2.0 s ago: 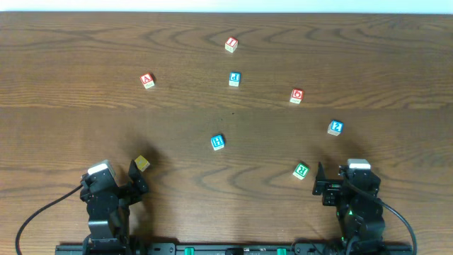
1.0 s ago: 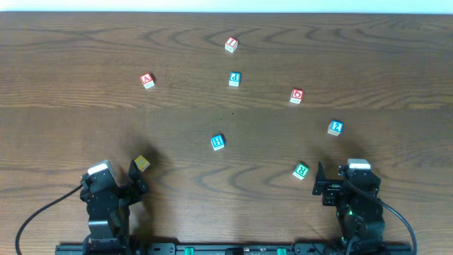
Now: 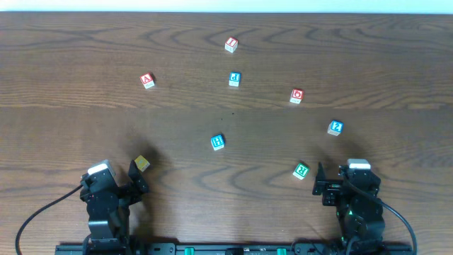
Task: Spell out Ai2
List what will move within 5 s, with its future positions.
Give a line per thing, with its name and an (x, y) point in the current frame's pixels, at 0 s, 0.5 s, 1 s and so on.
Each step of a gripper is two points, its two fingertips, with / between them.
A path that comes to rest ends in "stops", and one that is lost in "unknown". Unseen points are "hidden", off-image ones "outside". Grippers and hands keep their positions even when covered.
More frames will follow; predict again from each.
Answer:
robot's right gripper: (320, 164)/(359, 164) (320, 164)/(359, 164) (320, 164)/(359, 164) (316, 147)/(355, 144) (304, 104)/(342, 100) (268, 25)/(303, 18) outside (216, 13)/(243, 8) (218, 30)/(245, 30) (224, 34)/(244, 37) (221, 40)/(238, 42)

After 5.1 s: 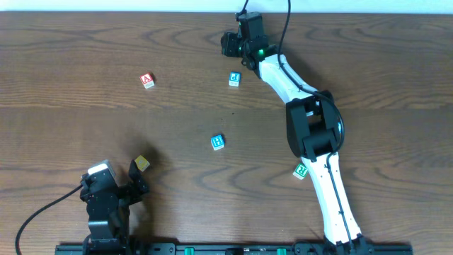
robot's right gripper: (222, 40)/(237, 42) (224, 42)/(236, 44) (227, 50)/(241, 51) (219, 47)/(247, 48) (210, 39)/(237, 43) (223, 43)/(247, 57) (228, 43)/(247, 56) (225, 42)/(245, 55) (226, 50)/(245, 61) (231, 52)/(241, 58) (239, 55)/(250, 61)

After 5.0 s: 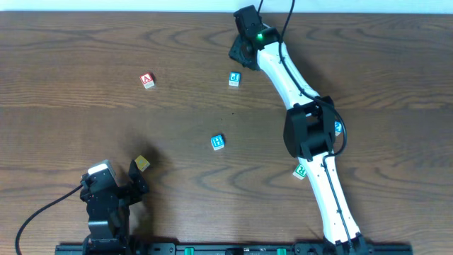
robot's right gripper: (239, 55)/(250, 61) (238, 55)/(259, 62) (242, 51)/(260, 51) (241, 52)/(257, 51) (241, 50)/(256, 49) (241, 50)/(255, 49) (240, 50)/(253, 49) (243, 50)/(250, 49) (243, 50)/(249, 49) (243, 37)/(250, 36) (252, 39)/(259, 38)

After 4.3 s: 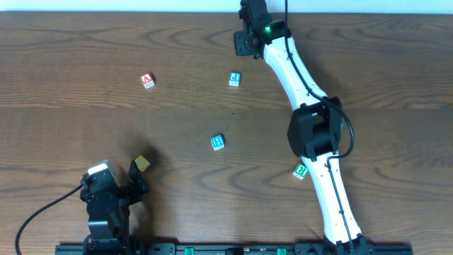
robot's right gripper: (242, 44)/(249, 43) (250, 35)/(258, 34) (243, 48)/(251, 47) (246, 57)/(255, 55) (259, 110)/(267, 110) (238, 110)/(245, 111) (226, 110)/(234, 110) (231, 110)/(238, 109) (231, 110)/(238, 110) (228, 109)/(241, 109) (227, 108)/(241, 108)

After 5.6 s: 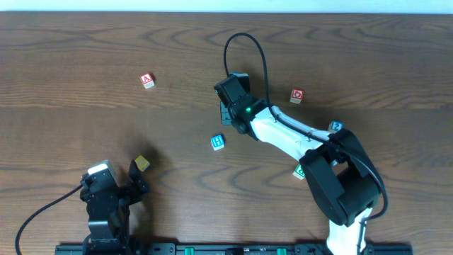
robot's right gripper: (228, 109)/(243, 108) (229, 108)/(244, 108) (226, 89)/(247, 88) (273, 66)/(311, 71) (305, 82)/(351, 85) (311, 129)/(349, 136) (324, 119)/(354, 136) (320, 126)/(347, 139) (323, 127)/(344, 137) (329, 128)/(342, 134) (332, 129)/(340, 133)

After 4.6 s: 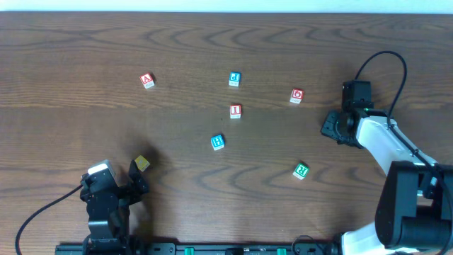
robot's right gripper: (330, 128)/(342, 134) (332, 129)/(340, 132) (330, 128)/(338, 132) (309, 106)/(317, 108) (270, 119)/(277, 119) (254, 110)/(261, 110) (249, 112)/(257, 111) (246, 111)/(253, 110) (248, 112)/(255, 112) (248, 114)/(255, 114) (245, 114)/(258, 114)

